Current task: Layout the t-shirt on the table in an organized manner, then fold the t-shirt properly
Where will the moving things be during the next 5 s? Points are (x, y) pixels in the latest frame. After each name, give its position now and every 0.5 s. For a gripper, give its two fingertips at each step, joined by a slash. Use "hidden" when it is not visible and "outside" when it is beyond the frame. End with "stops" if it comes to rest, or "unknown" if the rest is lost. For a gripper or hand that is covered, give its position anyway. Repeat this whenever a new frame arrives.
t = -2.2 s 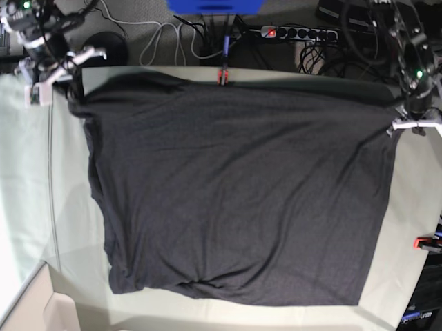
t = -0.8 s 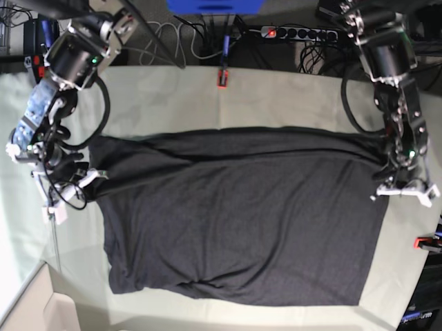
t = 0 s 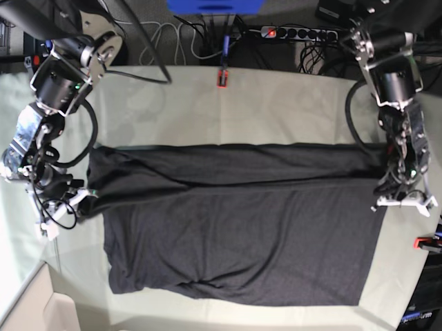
dark grey t-shirt: (239, 221) (239, 221) (239, 221) (239, 221) (239, 221) (239, 220) (237, 213) (235, 216) (233, 215) (233, 208) (232, 194)
robot's left gripper: (397, 193)/(395, 196) (401, 175)/(387, 189) (400, 143)/(385, 156) (392, 155)/(391, 156) (392, 155)/(391, 156) (392, 153)/(391, 155) (400, 148)/(398, 150) (407, 169)/(406, 171) (406, 167)/(405, 168) (407, 150)/(405, 151) (398, 115)/(396, 116)
robot's right gripper: (85, 208)/(78, 207) (88, 191)/(70, 189) (90, 159)/(72, 158) (92, 151)/(74, 150) (108, 156)/(90, 156) (103, 152)/(99, 152) (66, 141)/(65, 141) (47, 157)/(46, 157) (42, 153)/(41, 153) (46, 151)/(45, 151) (54, 103)/(53, 103)

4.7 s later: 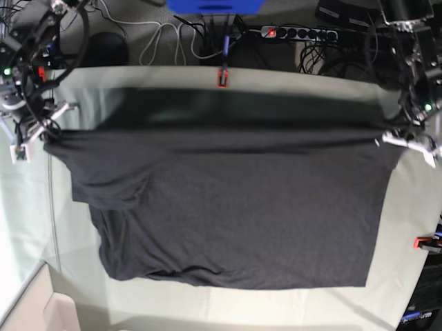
dark grey t-shirt: (232, 204) (231, 187) (231, 170) stops
robot's left gripper: (403, 137)/(401, 138) (396, 103)/(394, 104) (393, 96)/(392, 97) (393, 97)/(391, 98) (409, 96)/(383, 110) (422, 156)/(395, 173) (419, 187)/(395, 207) (430, 186)/(406, 205) (406, 202)/(380, 214) (395, 210)/(367, 215) (388, 205)/(360, 210)
robot's right gripper: (48, 134)/(47, 134) (61, 91)/(60, 91) (70, 75)/(69, 75) (76, 78)/(56, 79) (68, 93)/(47, 94) (51, 141)/(30, 140) (100, 237)/(80, 236) (102, 232)/(84, 229) (104, 213)/(87, 210) (110, 207)/(92, 204) (109, 207)/(91, 204)

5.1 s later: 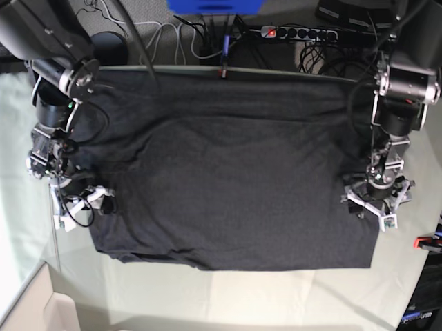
dark grey t-shirt: (231, 170) (231, 170) (231, 170) (231, 170) (231, 170) (231, 170) (231, 170) (231, 170) (231, 167) (232, 158) (232, 151)
robot's left gripper: (386, 204)/(358, 210) (373, 201)/(361, 203) (371, 198)/(370, 198) (388, 205)/(365, 213) (397, 190)/(376, 201) (389, 193)/(367, 204) (384, 196)/(373, 201) (379, 202)/(378, 203) (381, 206)/(380, 207) (394, 187)/(393, 187) (408, 164)/(407, 165)
robot's right gripper: (108, 207)/(91, 204) (108, 207)/(91, 204) (108, 207)/(91, 204) (108, 207)/(91, 204) (108, 205)/(91, 202) (108, 205)/(91, 202) (108, 206)/(91, 202) (109, 207)/(97, 205) (92, 206)/(90, 206) (86, 186)/(84, 186) (80, 161)/(78, 161)

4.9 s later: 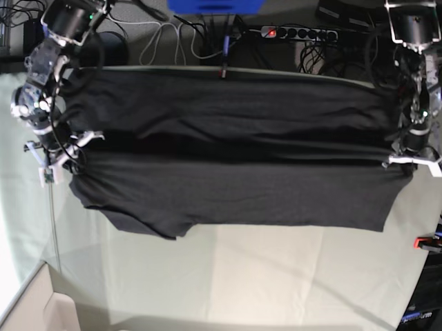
robot's left gripper: (408, 171)/(407, 172) (406, 151)/(405, 152) (414, 151)/(401, 162) (411, 201)/(397, 212) (396, 200)/(380, 207) (387, 206)/(370, 212) (392, 202)/(375, 208) (394, 195)/(377, 202) (380, 199)/(379, 199) stops
robot's right gripper: (80, 169)/(78, 169) (83, 139)/(81, 140) (81, 142)/(63, 145) (86, 175)/(67, 176) (87, 178)/(68, 178) (87, 177)/(68, 177) (87, 177)/(68, 178) (87, 177)/(68, 177) (102, 191)/(85, 192) (118, 189)/(100, 194) (103, 187)/(86, 191)

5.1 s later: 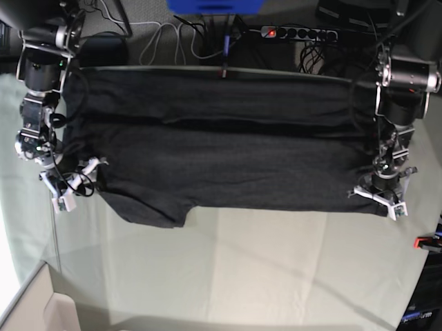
dark grey t-shirt: (229, 144) (228, 145) (228, 147) (229, 156) (230, 161) (229, 156) (226, 140) (224, 132) (223, 126) stops
robot's left gripper: (380, 199)/(379, 199) (380, 199)/(379, 199) (379, 219)/(378, 219) (396, 229)/(395, 230) (399, 243)/(398, 244) (406, 241)/(405, 242) (403, 189)/(401, 190) (396, 157)/(395, 158) (402, 139)/(401, 140) (403, 135)/(394, 141) (407, 132)/(390, 144)
robot's right gripper: (102, 188)/(85, 190) (100, 189)/(93, 189) (83, 204)/(82, 204) (67, 223)/(66, 223) (62, 246)/(61, 246) (70, 222)/(69, 222) (70, 163)/(69, 164) (67, 138)/(66, 138) (68, 116)/(67, 116) (81, 110)/(68, 112) (70, 166)/(51, 168)

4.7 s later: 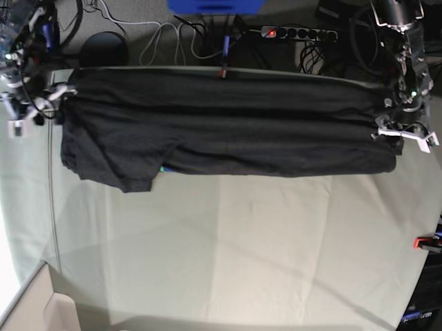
robot's left gripper: (405, 133)/(392, 143) (409, 131)/(389, 145) (409, 131)/(388, 145) (409, 131)/(389, 145) (409, 130)/(388, 145) (409, 128)/(388, 142) (408, 128)/(388, 142) (408, 130)/(388, 144) (409, 131)/(388, 145) (408, 131)/(388, 145) (402, 128)/(375, 147)
robot's right gripper: (62, 120)/(45, 121) (91, 185)/(70, 188) (114, 180)/(96, 182) (103, 174)/(102, 174) (94, 166)/(92, 166) (94, 190)/(92, 190) (91, 185)/(90, 185) (87, 190)/(86, 191) (69, 152)/(67, 152) (88, 134)/(78, 134) (88, 132)/(79, 132)

